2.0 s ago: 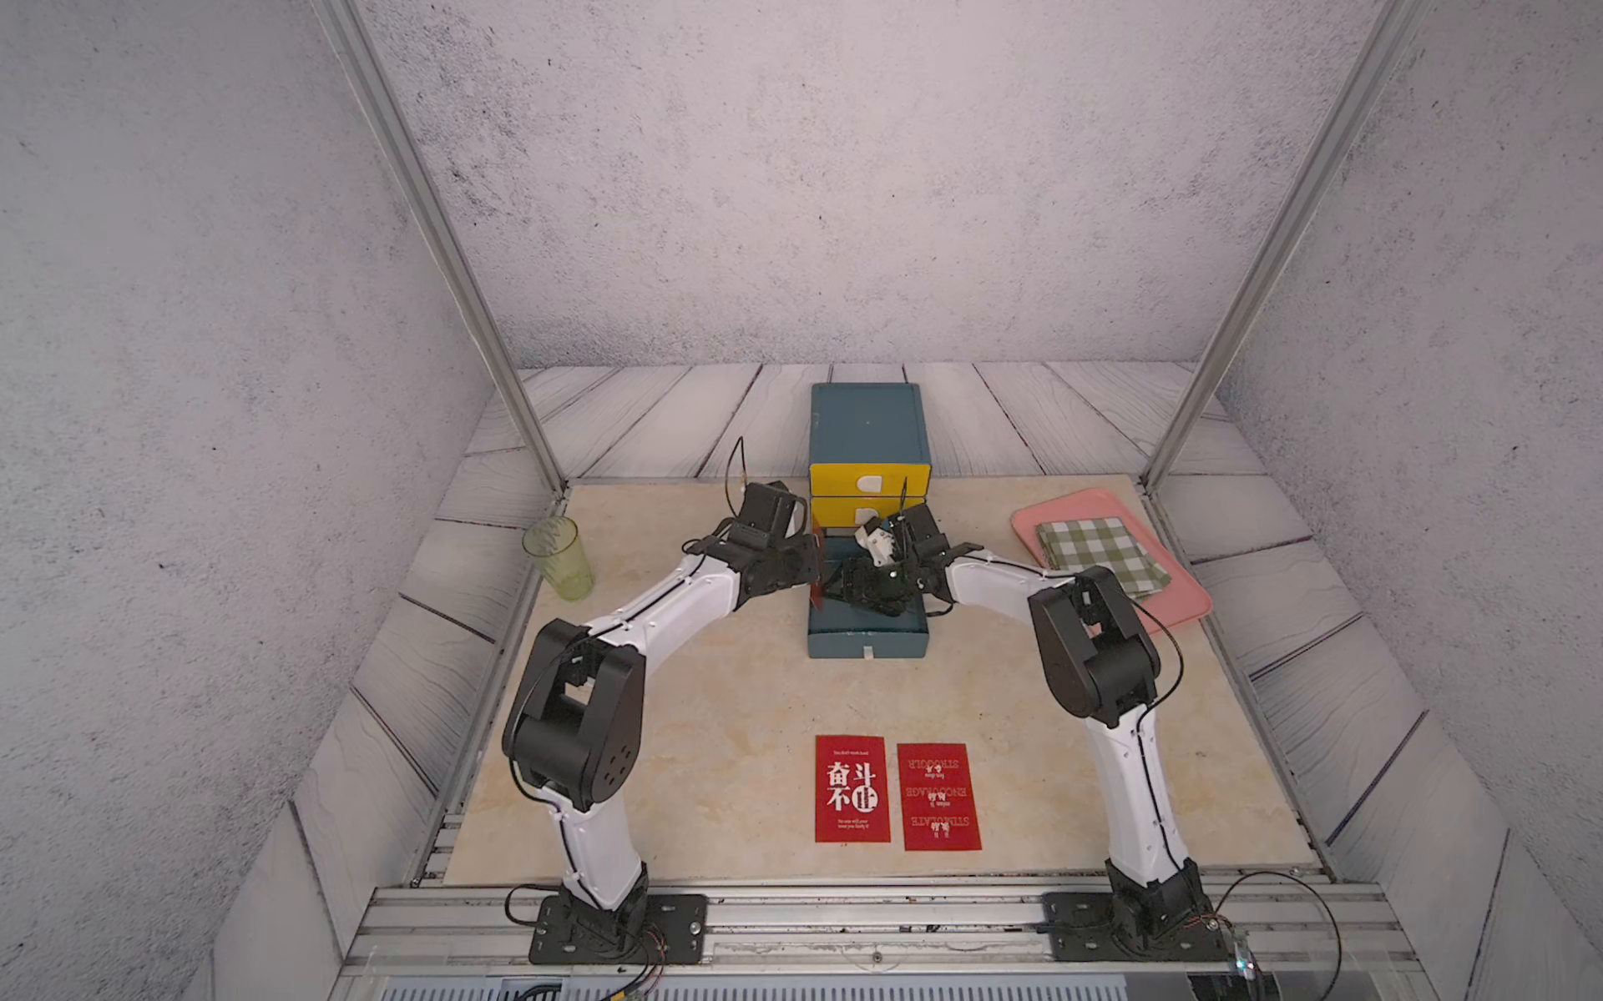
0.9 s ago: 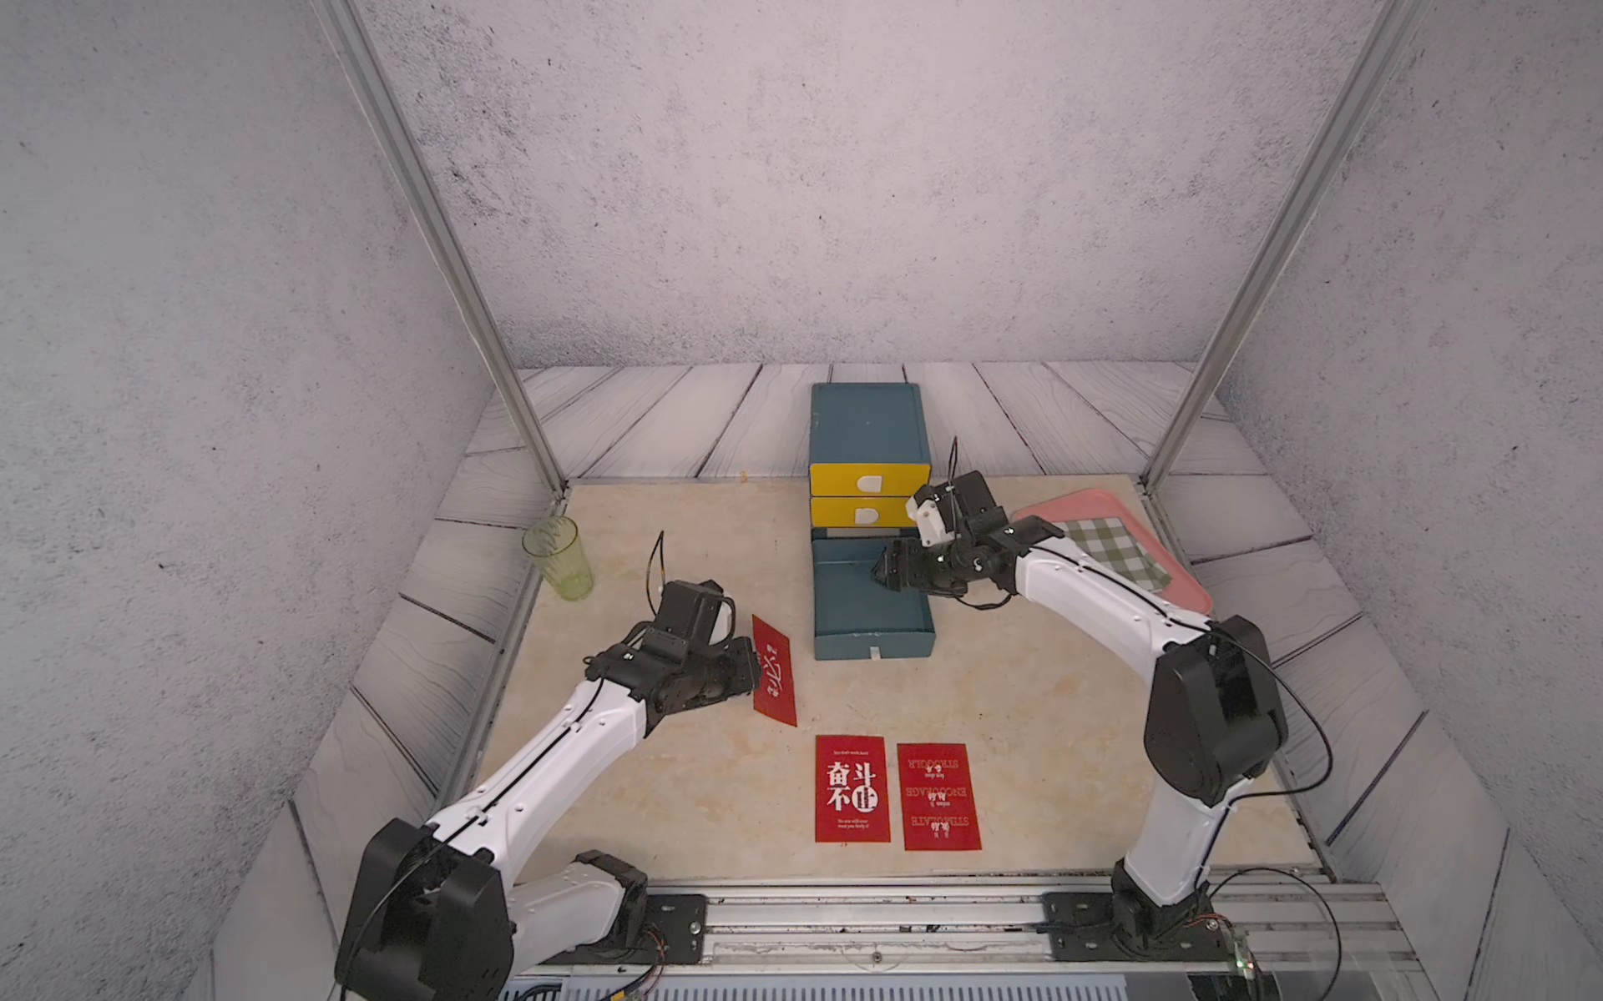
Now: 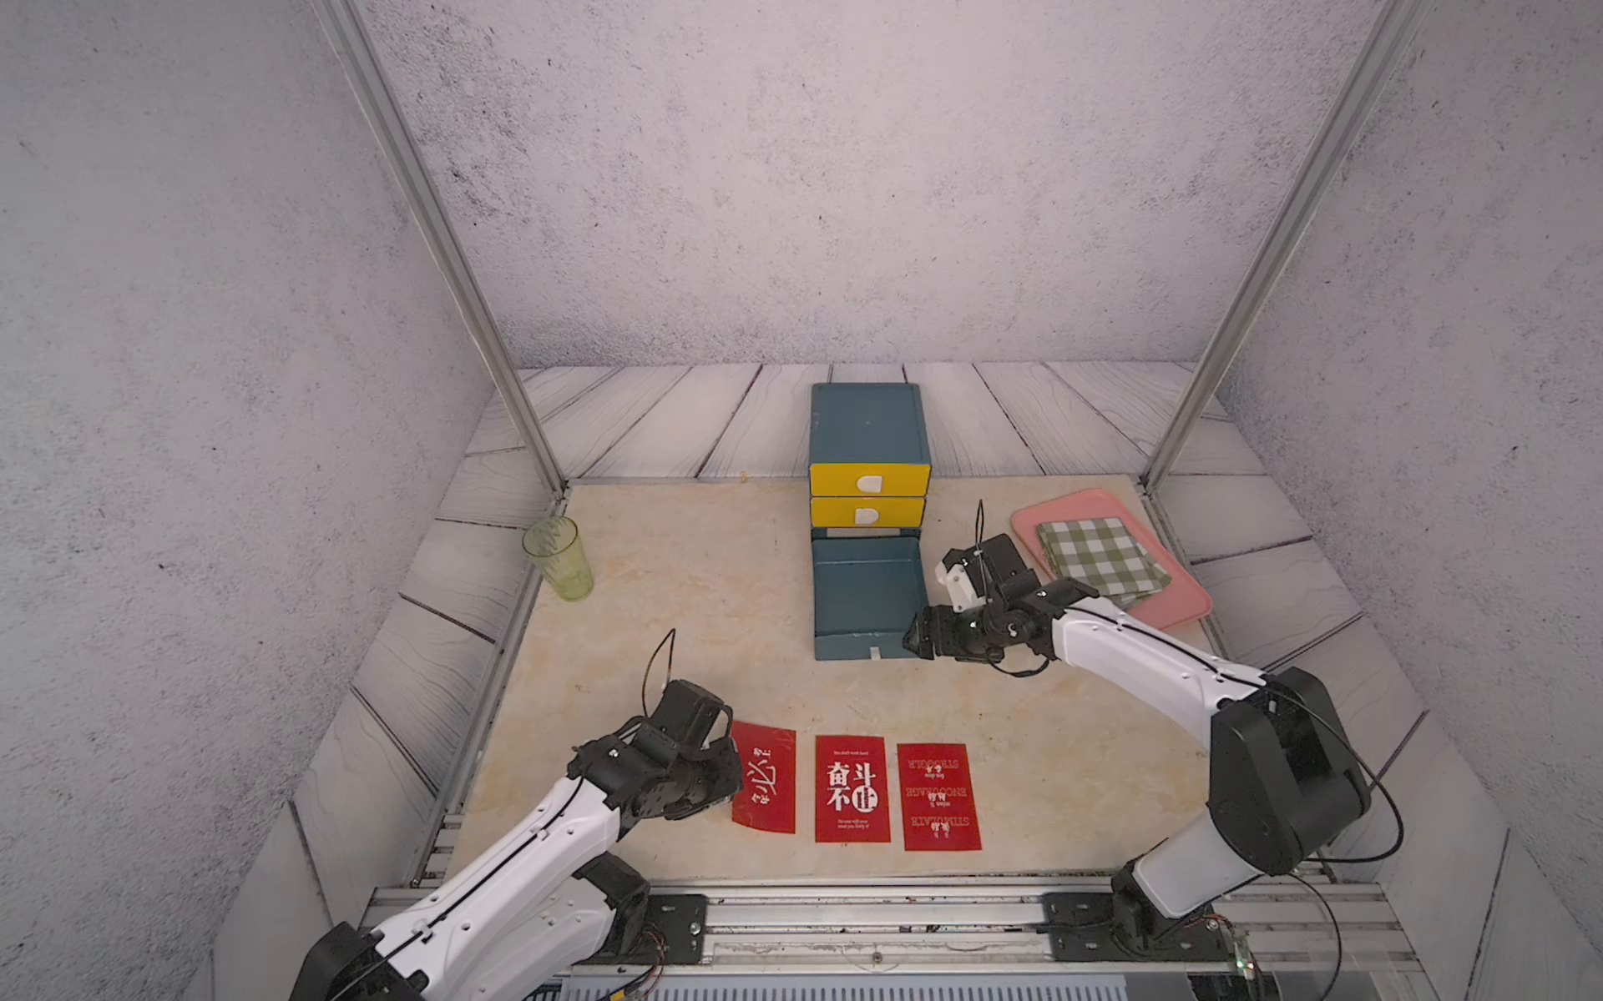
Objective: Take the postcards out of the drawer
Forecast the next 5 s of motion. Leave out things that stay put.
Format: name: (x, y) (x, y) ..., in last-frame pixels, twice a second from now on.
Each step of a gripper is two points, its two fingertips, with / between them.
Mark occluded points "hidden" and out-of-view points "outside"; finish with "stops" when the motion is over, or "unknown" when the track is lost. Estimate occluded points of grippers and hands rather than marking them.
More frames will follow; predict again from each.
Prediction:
robot's left gripper: (735, 783)/(736, 783) (729, 799)/(734, 797) (712, 787)/(736, 778) (776, 551)/(803, 549) (847, 419)/(869, 418) (845, 427)/(864, 425) (847, 430)/(866, 429) (829, 395)/(854, 392) (802, 585)/(827, 578) (820, 605)/(836, 601) (823, 604)/(836, 601)
robot's right gripper: (906, 643)/(949, 647) (906, 643)/(950, 647) (911, 647)/(957, 650) (888, 680)/(934, 675) (862, 675)/(907, 669) (849, 658)/(894, 653) (856, 646)/(902, 645) (874, 625)/(922, 622) (907, 587)/(951, 587) (908, 609)/(935, 609) (918, 607)/(930, 607)

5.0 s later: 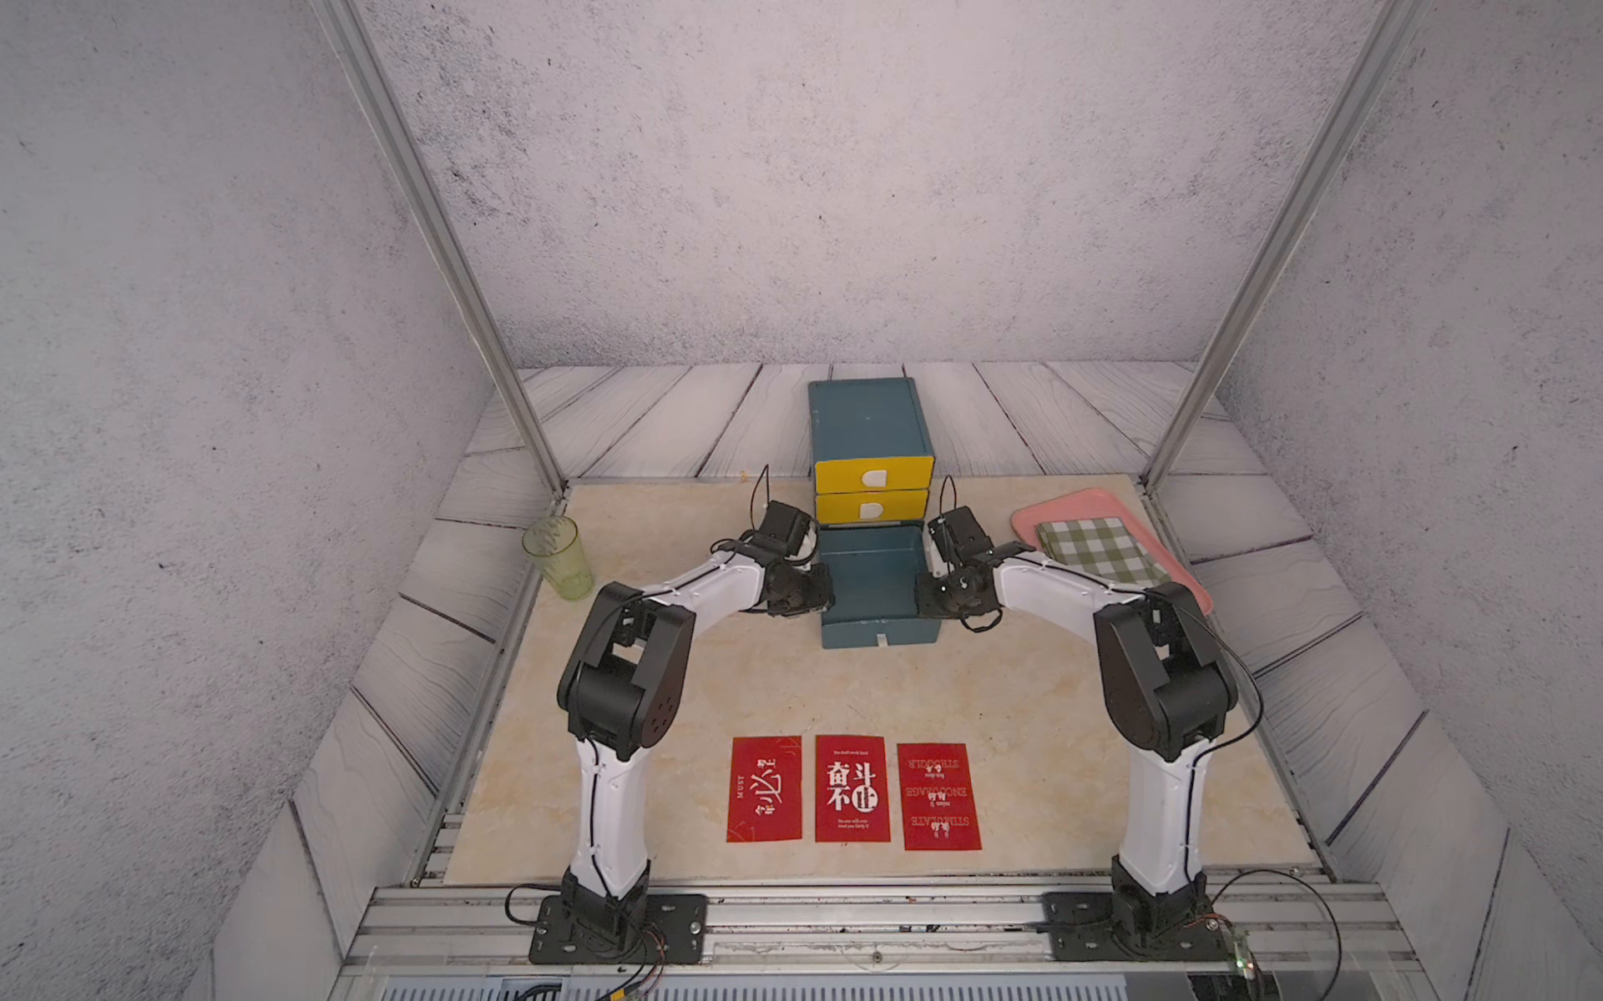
teal drawer: (877, 588) (879, 585) (879, 580) (876, 578) (875, 576) (874, 573) (872, 571) (872, 571) (869, 552) (867, 529) (864, 505)
robot's left gripper: (823, 604)/(836, 601) (825, 599)/(838, 596) (826, 588)/(839, 586) (823, 584)/(836, 582) (820, 580)/(835, 576) (818, 570)/(840, 565) (801, 485)/(825, 480) (834, 429)/(855, 424) (843, 437)/(862, 432) stops
robot's right gripper: (918, 607)/(930, 607) (921, 606)/(932, 606) (921, 603)/(932, 603) (919, 596)/(930, 596) (913, 580)/(924, 580) (906, 579)/(927, 578) (911, 589)/(945, 587) (886, 629)/(912, 627) (863, 596)/(887, 596) (858, 561)/(879, 566) (853, 535)/(870, 544)

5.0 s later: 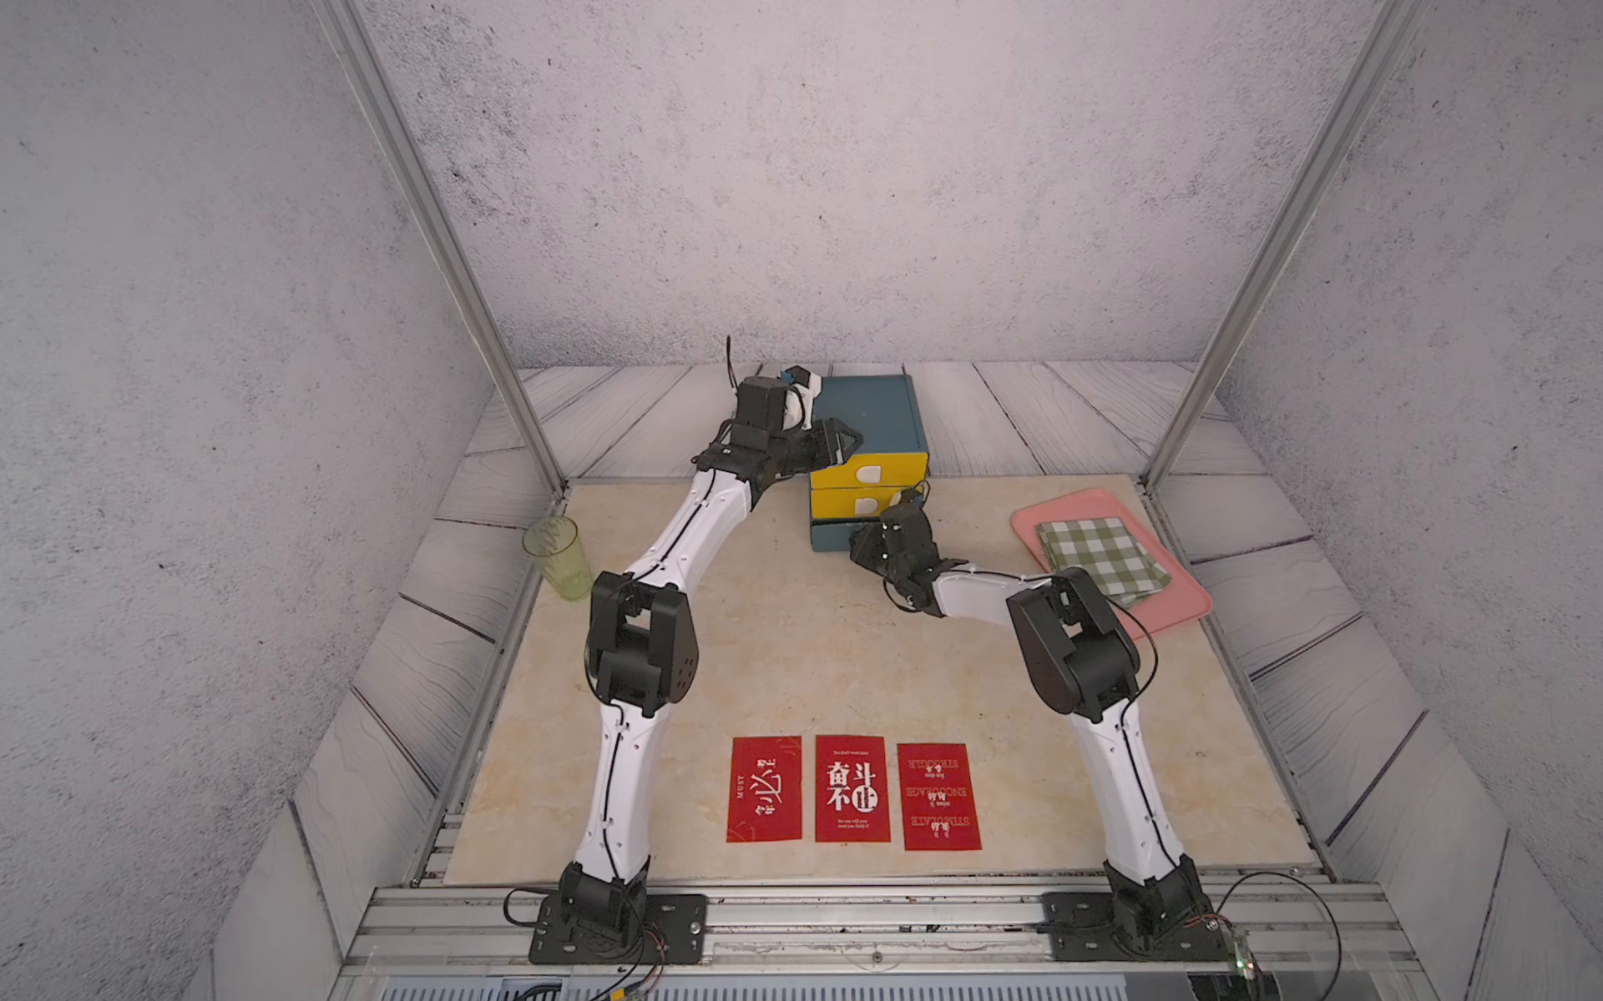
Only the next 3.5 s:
robot's left gripper: (842, 444)/(861, 439) (840, 444)/(860, 439) (840, 445)/(860, 439) (840, 458)/(860, 451) (799, 447)/(845, 440) (632, 597)/(694, 594) (611, 628)/(668, 622) (615, 615)/(672, 612)
robot's right gripper: (853, 535)/(870, 544) (860, 548)/(875, 557) (857, 528)/(867, 539) (864, 551)/(875, 563) (908, 546)/(935, 556) (1043, 591)/(1106, 598) (1056, 623)/(1119, 632) (1057, 610)/(1120, 619)

